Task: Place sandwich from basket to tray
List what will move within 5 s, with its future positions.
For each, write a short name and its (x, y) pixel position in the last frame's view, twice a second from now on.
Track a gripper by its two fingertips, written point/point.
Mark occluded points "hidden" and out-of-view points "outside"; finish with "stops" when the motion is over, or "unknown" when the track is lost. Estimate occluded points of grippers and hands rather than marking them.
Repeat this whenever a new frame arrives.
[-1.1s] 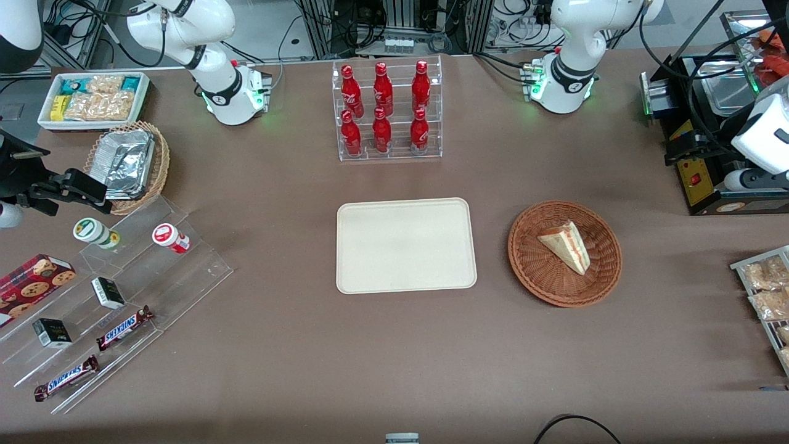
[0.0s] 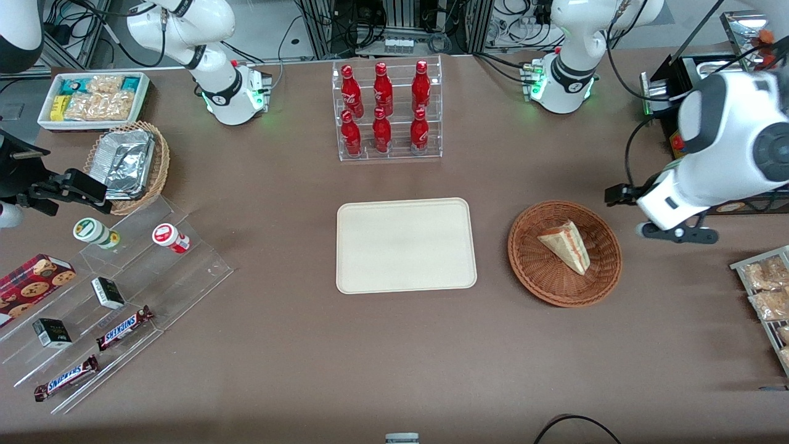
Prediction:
triangular sandwich: (566, 245) (566, 245) (566, 245) (566, 245) (566, 245) (566, 245) (569, 242) (537, 242) (502, 243) (462, 241) (426, 238)
gripper: (610, 203)/(652, 206) (586, 222)/(624, 222) (572, 232)/(603, 217) (560, 241)/(582, 217) (557, 248)/(576, 223) (560, 240)/(569, 228) (565, 233)/(568, 229) (543, 218)/(548, 216) (501, 218)/(506, 217) (458, 221)/(463, 220) (422, 218)/(427, 217)

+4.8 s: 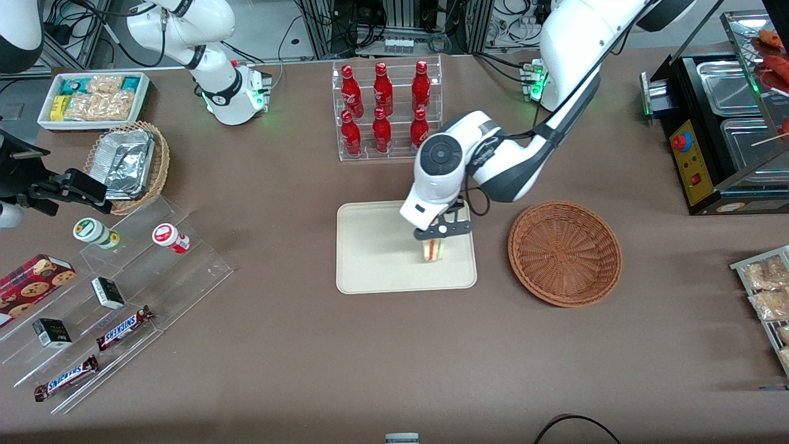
triangular sandwich: (433, 238) (414, 238) (413, 242) (411, 243) stops
gripper: (431, 217)/(436, 216) (412, 218)/(417, 217) (409, 225)/(414, 224) (407, 228)/(412, 226) (404, 231)/(408, 229) (396, 233)/(415, 228) (399, 228)/(433, 218) (442, 219)/(480, 206) (505, 216)/(547, 208) (549, 203)/(594, 199) (610, 166)/(659, 168)

